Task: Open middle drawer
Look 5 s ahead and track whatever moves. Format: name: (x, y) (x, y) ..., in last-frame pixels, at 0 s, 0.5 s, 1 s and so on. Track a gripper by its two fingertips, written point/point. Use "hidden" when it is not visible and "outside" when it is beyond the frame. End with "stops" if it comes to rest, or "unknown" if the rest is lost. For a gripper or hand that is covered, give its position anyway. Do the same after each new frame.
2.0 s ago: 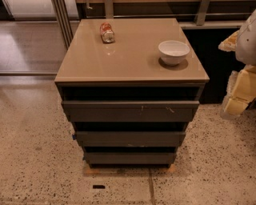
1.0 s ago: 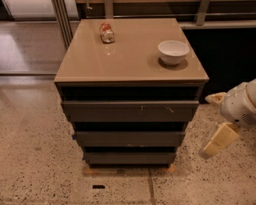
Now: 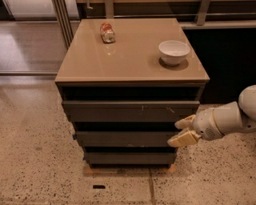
robot gripper: (175, 125)/(168, 143) (173, 129)/(170, 136) (169, 138)/(168, 141) (164, 147)/(164, 150) (159, 150)/(158, 153) (154, 153)/(153, 156) (151, 152)/(150, 155) (152, 148)/(150, 151) (152, 145)/(151, 147) (153, 143)/(152, 145) (157, 137)/(155, 139)

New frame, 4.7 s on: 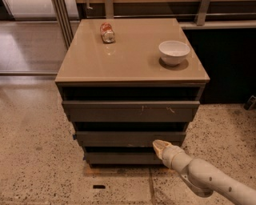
grey middle drawer: (130, 135) (130, 135) (130, 135) (130, 135) (130, 135) (130, 135) (130, 136) (130, 138) (131, 141) (131, 143) (130, 144)
robot gripper: (155, 141)/(153, 143) (158, 135)/(156, 136) (160, 130)/(158, 132) (162, 126)/(160, 128) (162, 125)/(160, 127) (163, 125)/(161, 127) (161, 126)/(159, 128) (159, 128)/(158, 130) (159, 130)/(157, 133) (160, 133)/(158, 136) (162, 136)/(161, 139)

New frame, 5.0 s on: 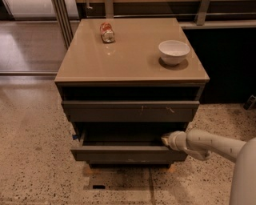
robot gripper: (162, 136)/(161, 139) (167, 138)/(166, 141) (171, 140)/(170, 143) (170, 141)/(169, 143) (169, 141)/(169, 143) (169, 142)/(168, 144) (168, 143)/(168, 146) (168, 144)/(167, 147) (168, 147)/(167, 150) (168, 149)/(167, 152) (168, 146)/(167, 149)

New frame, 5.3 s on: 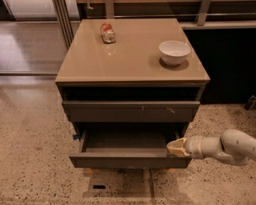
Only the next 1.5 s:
robot gripper: (168, 144)/(167, 147) (168, 144)/(167, 147) (169, 142)/(166, 150) (170, 140)/(164, 154)

